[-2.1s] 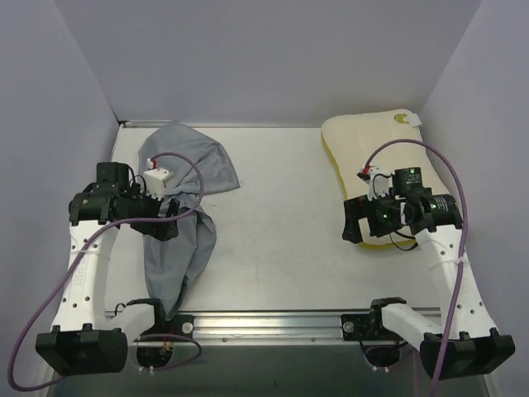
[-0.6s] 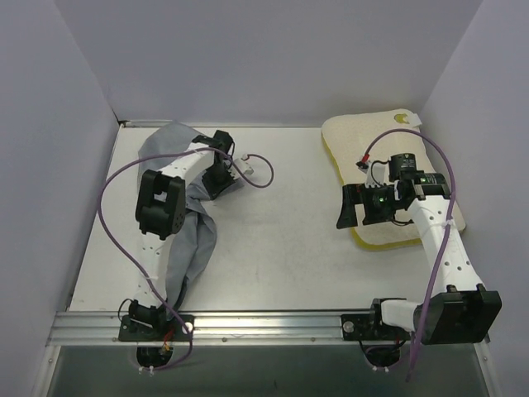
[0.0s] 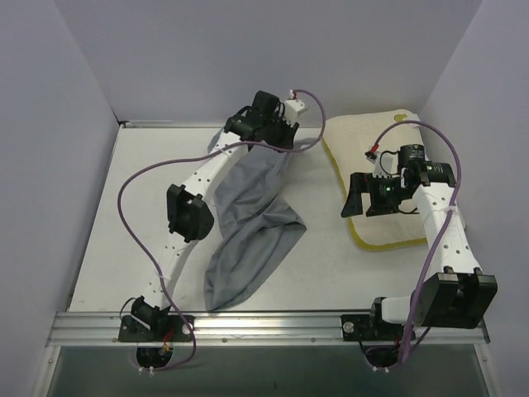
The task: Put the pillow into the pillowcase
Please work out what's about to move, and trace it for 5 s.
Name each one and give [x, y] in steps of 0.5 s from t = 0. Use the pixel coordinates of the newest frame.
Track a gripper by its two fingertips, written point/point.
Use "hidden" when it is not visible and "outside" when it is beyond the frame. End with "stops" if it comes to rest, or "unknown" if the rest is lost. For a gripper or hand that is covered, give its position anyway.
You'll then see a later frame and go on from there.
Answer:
grey pillowcase: [251, 208] [264, 206] [264, 206] [264, 206] [241, 197] [209, 191] [208, 196] [210, 192] [200, 194] [194, 198] [191, 201]
cream pillow with yellow edge: [390, 179] [390, 179] [390, 179] [390, 179] [390, 179] [390, 179] [390, 179] [390, 179] [385, 189] [379, 201] [372, 216]
robot's left gripper: [288, 145]/[291, 148] [199, 149]/[217, 154] [278, 147]/[292, 159] [299, 175]/[310, 185] [249, 132]/[249, 132] [133, 229]/[143, 224] [140, 196]/[158, 200] [146, 218]/[150, 219] [134, 214]/[152, 216] [142, 196]/[160, 198] [144, 193]/[162, 196]
robot's right gripper: [341, 214]/[366, 214] [307, 213]/[331, 208] [340, 175]/[364, 182] [352, 192]/[377, 198] [341, 203]/[363, 206] [301, 235]/[319, 227] [288, 210]/[302, 205] [282, 178]/[285, 177] [332, 144]/[362, 140] [343, 196]/[365, 194] [361, 231]/[362, 229]

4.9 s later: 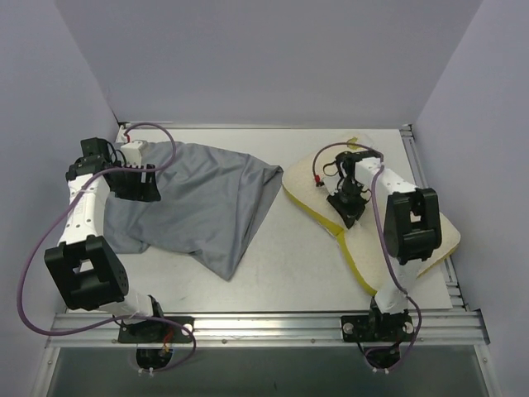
grey pillowcase: [191, 201] [191, 201] [191, 201] [187, 201] [183, 201] [182, 201] [181, 200] [179, 199] [177, 199] stops
cream pillow with yellow edge: [372, 215] [373, 221] [374, 227] [374, 227] [376, 225] [374, 232] [363, 242] [349, 243] [336, 233] [323, 223] [319, 219]
robot's left gripper: [142, 194]/[161, 196] [148, 189]/[166, 192] [157, 179]/[180, 187] [185, 182]/[204, 196] [218, 199]/[236, 210] [237, 208]/[254, 218] [242, 209]/[242, 209] [239, 197]/[239, 197] [238, 192]/[238, 192] [237, 206]/[237, 206] [242, 220]/[242, 220]
robot's right gripper: [351, 226]/[353, 224] [378, 261]/[381, 232] [325, 201]/[349, 184] [336, 214]/[349, 190] [333, 226]/[335, 218] [336, 226]/[337, 224] [324, 243]/[324, 240] [311, 245]/[311, 242] [297, 249]/[296, 246] [285, 208]/[286, 205] [281, 207]/[283, 205]

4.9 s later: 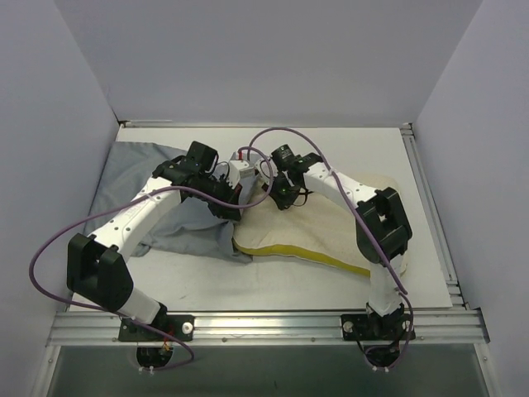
grey pillowcase: [174, 199] [174, 191] [175, 198] [174, 199] [174, 203] [172, 203] [172, 204] [175, 202] [186, 190] [195, 186] [197, 176]
cream pillow with yellow edge: [319, 220] [318, 212] [308, 221] [302, 236] [292, 242] [292, 242] [290, 243] [290, 242] [295, 234] [298, 233] [301, 222]
robot's left gripper: [241, 219]/[241, 219] [244, 222]/[244, 222] [256, 211]/[256, 211] [235, 179]/[247, 189] [243, 171]/[257, 179] [250, 177]/[263, 185] [262, 188]/[262, 188] [290, 182]/[291, 183] [194, 146]/[213, 149] [176, 215]/[193, 212] [200, 215]/[216, 221]
robot's right gripper: [281, 207]/[283, 205] [289, 195]/[291, 194] [271, 205]/[274, 205] [266, 212]/[269, 211] [283, 190]/[298, 191] [290, 204]/[309, 202] [293, 205]/[295, 205] [294, 193]/[295, 193] [266, 209]/[285, 192] [255, 252]/[265, 231] [268, 207]/[270, 204]

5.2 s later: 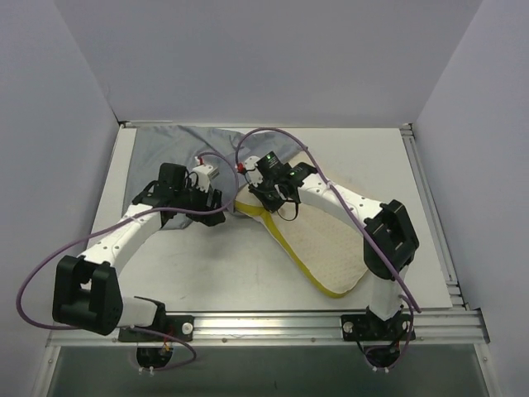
grey pillowcase: [197, 172] [191, 172] [188, 177] [186, 192] [186, 204] [187, 206] [189, 213] [191, 221] [193, 222] [196, 221] [200, 213]
cream pillow with yellow edge: [302, 217] [301, 217] [299, 221] [301, 229] [304, 232] [298, 235] [295, 244] [293, 251] [287, 255] [285, 256] [292, 240]
robot's left gripper: [209, 211]/[225, 218] [234, 206]/[236, 207] [258, 211]/[258, 211] [242, 238]/[245, 244] [252, 182]/[265, 192] [266, 184]/[268, 185] [283, 201]/[284, 202] [262, 153]/[279, 165] [270, 189]/[272, 190] [306, 201]/[306, 202] [277, 150]/[291, 159]
robot's right gripper: [267, 208]/[269, 205] [266, 206]/[268, 203] [257, 202]/[260, 200] [264, 226]/[278, 224] [304, 175]/[322, 172] [305, 194]/[306, 194] [292, 192]/[298, 193] [316, 202]/[334, 199] [316, 212]/[318, 212] [303, 208]/[304, 208] [315, 188]/[335, 191]

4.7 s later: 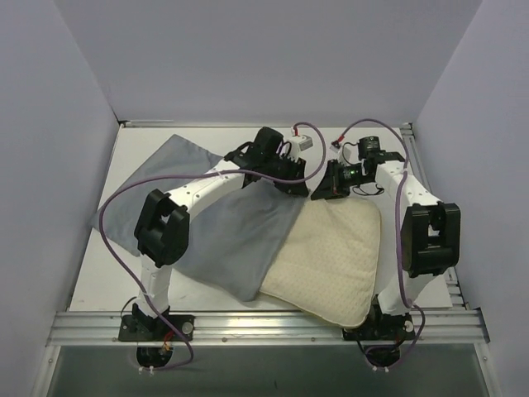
grey pillowcase: [199, 215] [200, 211] [200, 210] [192, 190] [187, 175] [190, 172] [190, 207] [196, 191] [203, 195] [211, 214] [214, 213]
cream pillow with yellow edge: [290, 247] [293, 236] [293, 237] [283, 220] [275, 208] [279, 208] [275, 195] [282, 175] [281, 189] [272, 231] [271, 237]
robot's left gripper: [304, 191]/[308, 194] [235, 165]/[251, 175] [202, 200]/[219, 213] [220, 240]/[229, 264] [223, 207]/[237, 222] [253, 195]/[253, 195] [273, 195]/[273, 195] [278, 189]/[278, 189] [275, 233]/[276, 247] [248, 190]/[257, 206] [273, 173]/[288, 184]
robot's right gripper: [312, 197]/[313, 197] [299, 207]/[319, 197] [282, 275]/[289, 258] [269, 206]/[271, 205] [267, 199]/[269, 198] [265, 194]/[267, 194] [255, 178]/[256, 179] [263, 171]/[264, 172] [262, 188]/[264, 187] [284, 206]/[300, 204] [334, 208]/[356, 213]

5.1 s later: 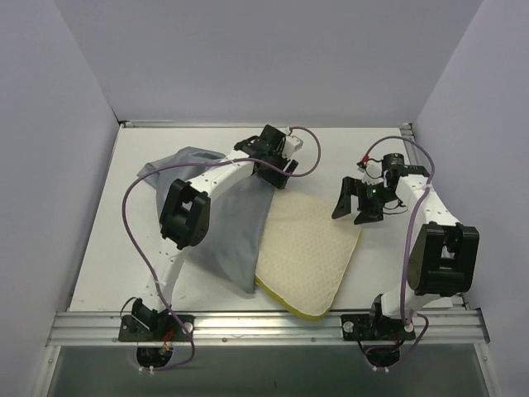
grey pillowcase: [215, 213] [212, 210] [212, 210] [212, 210] [213, 209] [218, 201] [222, 194] [223, 192] [220, 189] [214, 167] [217, 163]
cream pillow with yellow edge: [271, 237] [267, 235] [267, 235] [267, 235] [267, 233] [265, 223] [263, 213] [262, 211] [257, 209] [251, 180] [253, 180]
robot's left gripper: [270, 176]/[284, 187] [266, 173]/[276, 182] [269, 168]/[279, 181] [269, 154]/[281, 169] [263, 167]/[272, 177] [287, 179]/[287, 179] [312, 176]/[313, 177] [220, 164]/[241, 178] [205, 232]/[227, 238] [220, 243]/[240, 249] [231, 217]/[250, 224]
robot's right gripper: [333, 216]/[355, 222] [334, 226]/[343, 230] [337, 227]/[338, 228] [337, 228]/[338, 228] [337, 228]/[338, 229] [329, 221]/[331, 222] [323, 192]/[324, 193] [307, 209]/[330, 202] [276, 265]/[291, 244] [276, 204]/[278, 203] [268, 206]/[270, 205]

